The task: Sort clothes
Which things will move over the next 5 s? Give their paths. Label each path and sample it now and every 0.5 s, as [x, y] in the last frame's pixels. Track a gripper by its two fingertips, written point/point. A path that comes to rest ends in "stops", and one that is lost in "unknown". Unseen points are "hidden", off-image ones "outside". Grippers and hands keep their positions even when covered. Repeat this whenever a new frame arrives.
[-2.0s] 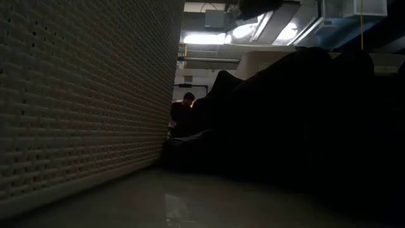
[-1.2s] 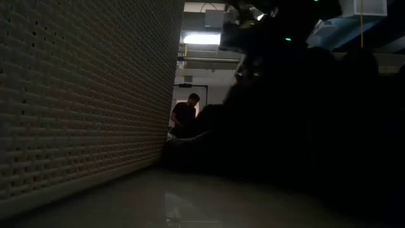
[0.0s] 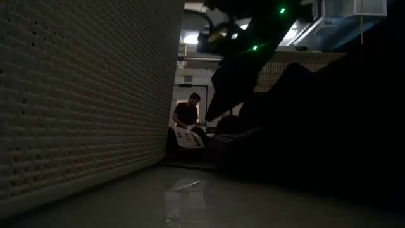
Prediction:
white sock: hidden hidden hidden [209, 107] [230, 55] [255, 24] hidden hidden hidden hidden hidden
black robot gripper: [206, 118]/[209, 121] [204, 137]/[211, 139] [209, 132]/[212, 134] [215, 90]/[219, 92] [235, 30]/[240, 32] [267, 12]/[272, 13] [292, 57]/[297, 58] [294, 69]/[303, 71] [300, 40]/[307, 44] [316, 19]/[322, 25] [342, 34]/[348, 38]

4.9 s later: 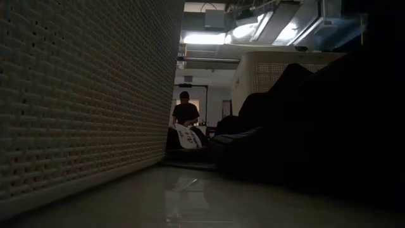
grey sock: hidden hidden hidden hidden [299, 38] [300, 26] hidden hidden hidden hidden hidden
black robot gripper: [342, 13]/[347, 18] [345, 117]/[354, 119] [348, 136]/[352, 137] [351, 114]/[356, 115] [313, 42]/[317, 44] outside outside outside [292, 79]/[301, 80] [289, 59]/[299, 60] [280, 12]/[293, 13]

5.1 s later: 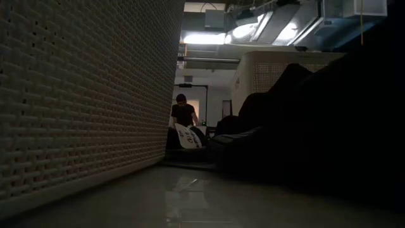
large black garment: [323, 127] [323, 127] [323, 127] [325, 129] [320, 126] [313, 122] [285, 104] [272, 85] [283, 65] [305, 43] [308, 35]
black robot gripper: [278, 3]/[292, 4] [291, 27]/[296, 30] [291, 95]/[304, 98] [283, 111]/[294, 114] [276, 101]/[285, 104] [269, 85]/[275, 88] [266, 54]/[271, 56] outside outside outside outside

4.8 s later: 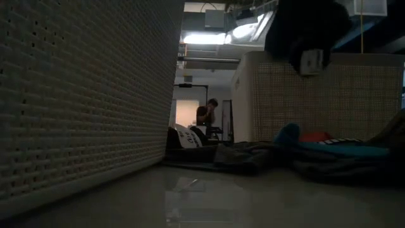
large black garment: [307, 27] [309, 47] [304, 85] [300, 97] [297, 104] stops
black garment with white label: [185, 139] [185, 139] [185, 139] [185, 139] [185, 139] [185, 139] [185, 139] [185, 139] [184, 139] [183, 138] [181, 123]
black robot gripper: outside [297, 3]/[302, 5] [266, 51]/[271, 53] [272, 66]/[280, 68] [274, 59]/[282, 62] [263, 41]/[267, 47] [237, 60]/[241, 65] [205, 98]/[209, 103] [187, 134]/[192, 141] [192, 139]/[195, 142] [199, 103]/[202, 107]

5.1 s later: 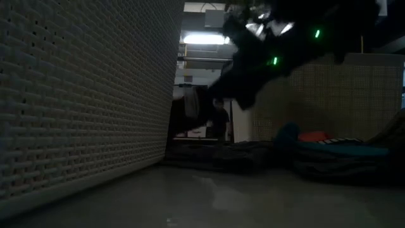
black garment with white label: [180, 120] [192, 98] [244, 79] [233, 44] [273, 41] [278, 60] [272, 79] [272, 81] [271, 77] [267, 81] [268, 77]
black robot gripper: [201, 96]/[204, 99] [221, 32]/[224, 35] [235, 0]/[240, 1] outside outside [299, 0]/[304, 1] [302, 62]/[311, 64] [302, 66]/[311, 68] [247, 49]/[255, 53] [243, 63]/[249, 66] [245, 52]/[249, 55]

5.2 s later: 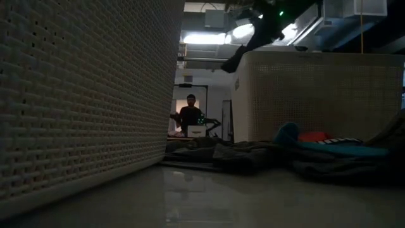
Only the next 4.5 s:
black garment with white label: [269, 76] [291, 85] stops
black robot gripper: [246, 47]/[249, 50] [300, 63]/[305, 65] [310, 66]/[314, 69] [319, 69]/[324, 73] [329, 72]/[333, 77] [325, 119]/[331, 121] outside outside outside outside

